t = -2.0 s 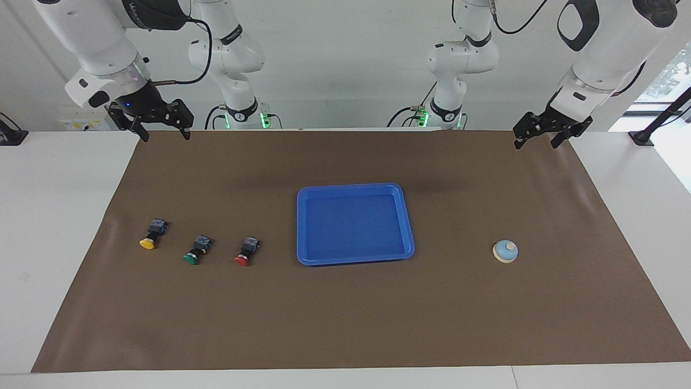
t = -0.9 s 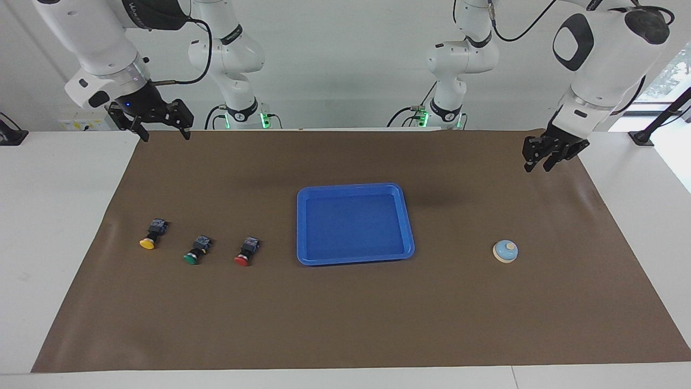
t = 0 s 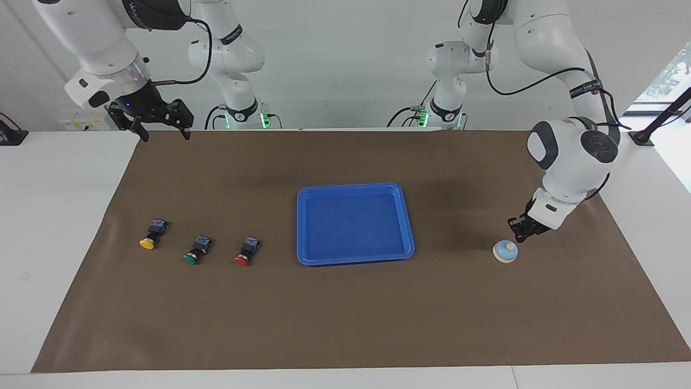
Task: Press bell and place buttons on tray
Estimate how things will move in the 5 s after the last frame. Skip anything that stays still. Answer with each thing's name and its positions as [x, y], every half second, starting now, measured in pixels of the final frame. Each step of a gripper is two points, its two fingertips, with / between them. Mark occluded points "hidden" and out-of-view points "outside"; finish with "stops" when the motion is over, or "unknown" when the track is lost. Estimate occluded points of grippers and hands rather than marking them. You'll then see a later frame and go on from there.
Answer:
robot's left gripper: [522, 239]/[523, 239] [515, 246]/[515, 246] [514, 250]/[514, 250] [525, 231]/[530, 231] [528, 171]/[560, 167] [525, 156]/[557, 152] stops
robot's right gripper: [147, 138]/[186, 136] [147, 138]/[186, 136] [147, 138]/[186, 136] [147, 138]/[186, 136] [147, 138]/[186, 136] [147, 138]/[186, 136] [148, 137]/[186, 136] [160, 146]/[198, 145] [190, 171]/[224, 173] [227, 213]/[257, 219] [231, 230]/[260, 235]

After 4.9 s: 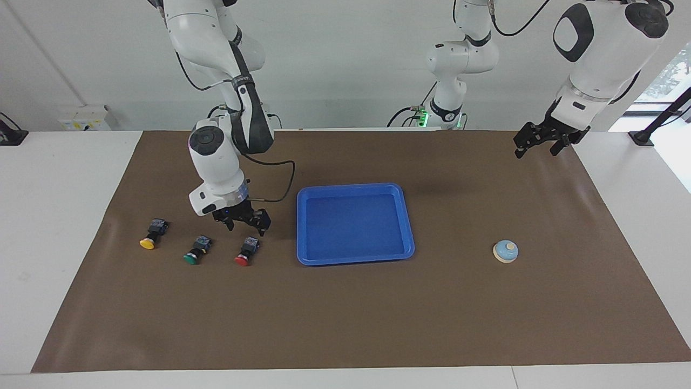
red push button: [247, 252] [247, 252] [247, 252] [246, 252] [247, 253] [276, 236] [310, 223] [321, 222] stops
robot's right gripper: [232, 229]/[261, 234] [225, 245]/[255, 250] [234, 252]/[263, 258] [236, 253]/[261, 257] [243, 254]/[256, 257] [267, 239]/[281, 241] [306, 225]/[321, 226] [317, 225]/[330, 225] [316, 225]/[335, 224] [298, 220]/[328, 222] [222, 220]/[254, 226]

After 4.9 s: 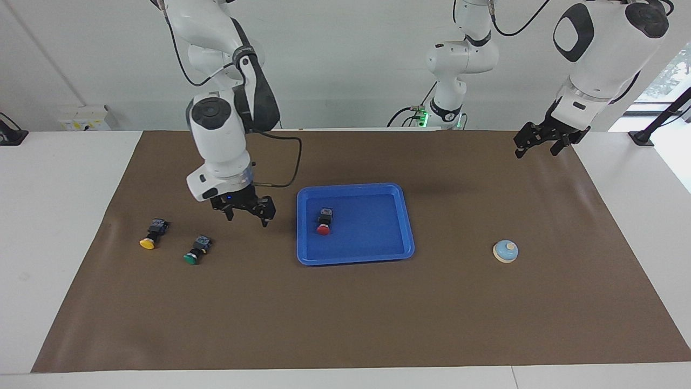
green push button: [198, 251] [198, 251] [198, 251] [198, 251] [197, 251] [209, 246] [282, 220] [333, 211] [354, 215] stops
robot's right gripper: [230, 219]/[262, 225] [187, 224]/[216, 233] [187, 236]/[213, 245] [190, 244]/[212, 252] [195, 248]/[206, 252] [204, 244]/[216, 247] [270, 221]/[284, 223] [336, 204]/[349, 205] [350, 218]/[363, 219] [348, 219]/[361, 219] [332, 212]/[362, 217]

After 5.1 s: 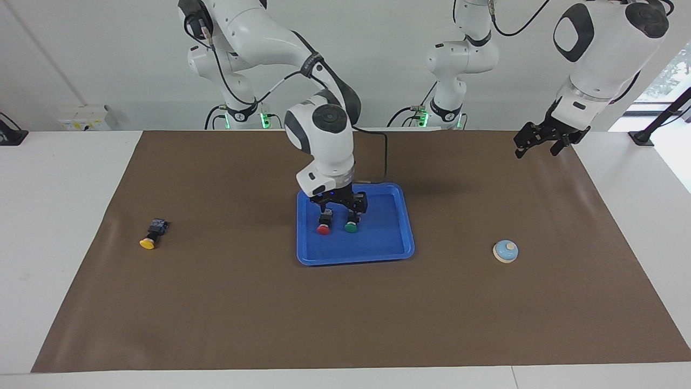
yellow push button: [153, 234] [153, 234] [153, 234] [153, 234] [153, 234] [154, 235] [157, 235] [186, 233] [261, 217] [333, 202] [372, 198]
robot's right gripper: [323, 211]/[353, 217] [235, 210]/[268, 217] [168, 220]/[201, 226] [142, 223]/[171, 229] [141, 232]/[168, 238] [148, 234]/[168, 238] [152, 233]/[165, 234] [175, 230]/[189, 231] [255, 215]/[270, 217] [331, 193]/[345, 193] [368, 197]/[382, 197]

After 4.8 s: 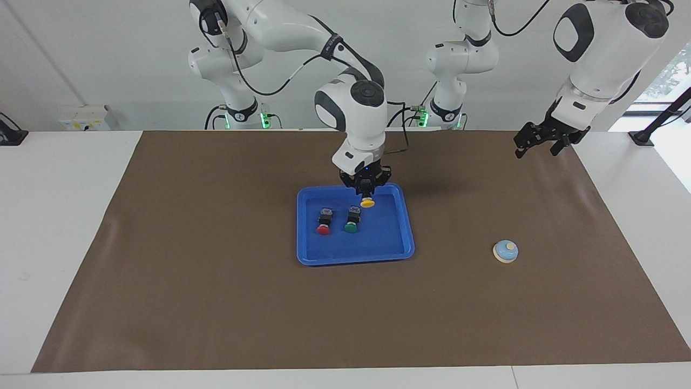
yellow push button: [367, 194] [379, 204] stops
robot's right gripper: [358, 193]/[372, 192] [372, 203]/[384, 202] [372, 206]/[385, 205] [371, 207]/[386, 206] [363, 196]/[393, 197] [302, 186]/[336, 191] [221, 198]/[259, 199] [160, 175]/[201, 173] [146, 127]/[188, 127] [150, 134]/[189, 133] [148, 140]/[187, 140]

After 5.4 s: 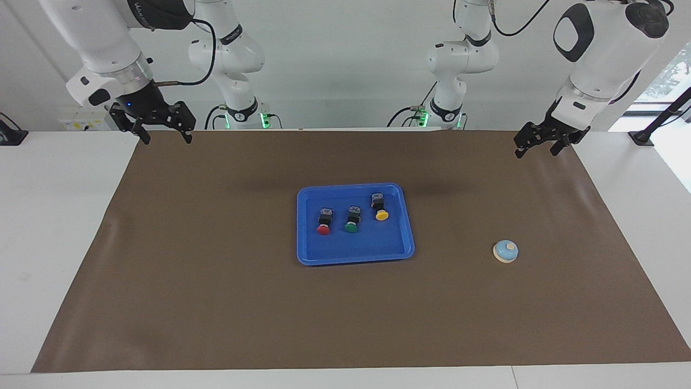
robot's left gripper: [522, 154]/[554, 151] [522, 154]/[554, 151] [522, 154]/[554, 151] [520, 159]/[548, 157] [519, 216]/[520, 216] [515, 243]/[515, 243] [517, 244]/[517, 244] [515, 250]/[515, 250] [527, 238]/[527, 238] [542, 173]/[558, 171] [532, 150]/[566, 147]

